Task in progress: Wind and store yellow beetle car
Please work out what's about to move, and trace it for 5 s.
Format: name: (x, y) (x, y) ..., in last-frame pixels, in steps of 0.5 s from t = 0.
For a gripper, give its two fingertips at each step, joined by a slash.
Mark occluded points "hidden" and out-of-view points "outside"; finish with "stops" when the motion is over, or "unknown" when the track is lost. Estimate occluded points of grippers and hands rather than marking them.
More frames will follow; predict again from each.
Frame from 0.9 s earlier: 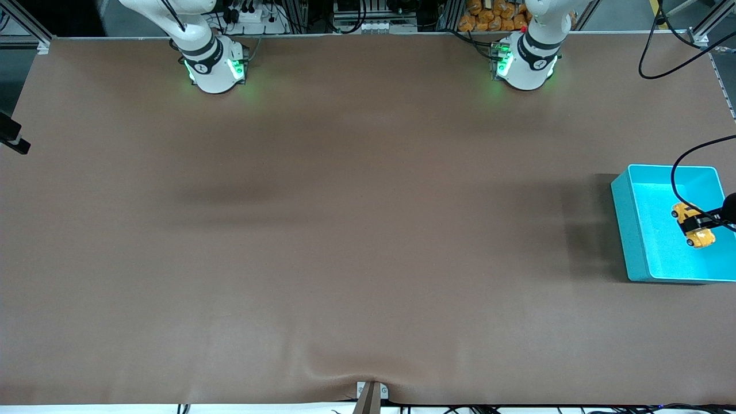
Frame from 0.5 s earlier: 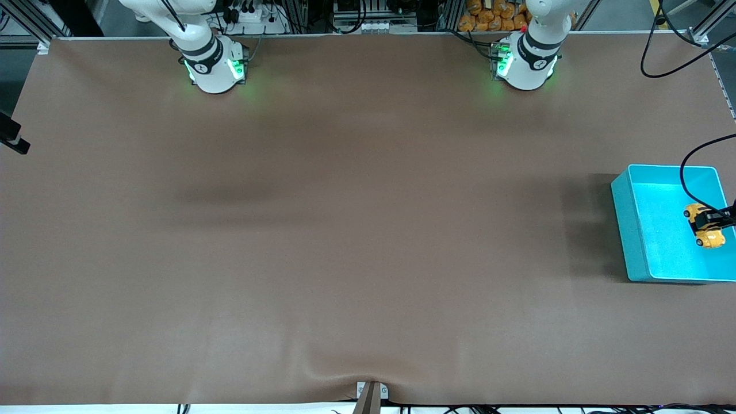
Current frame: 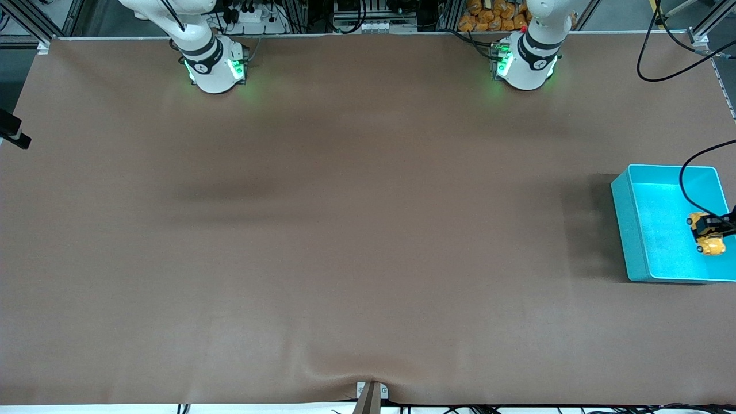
yellow beetle toy car: (706, 233) (705, 233) (705, 235) (686, 238) (664, 241) (654, 243) stops
robot's left gripper: (703, 233)/(724, 233) (703, 233)/(722, 232) (706, 234)/(726, 234) (682, 240)/(700, 240) (662, 240)/(678, 240) (655, 239)/(674, 239) (672, 234)/(710, 235) (682, 222)/(723, 222) (652, 216)/(693, 212) (609, 186)/(653, 181) (622, 159)/(670, 154)

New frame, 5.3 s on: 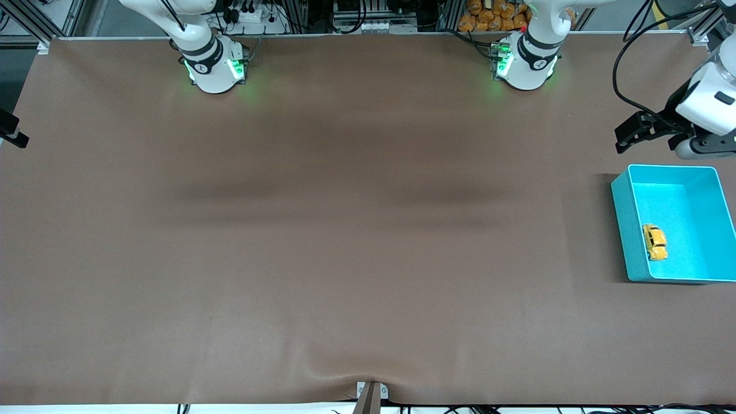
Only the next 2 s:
robot's left gripper: (621, 149)/(670, 145) (619, 145)/(669, 142) (612, 134)/(663, 132) (612, 124)/(662, 123) (614, 121)/(665, 119)

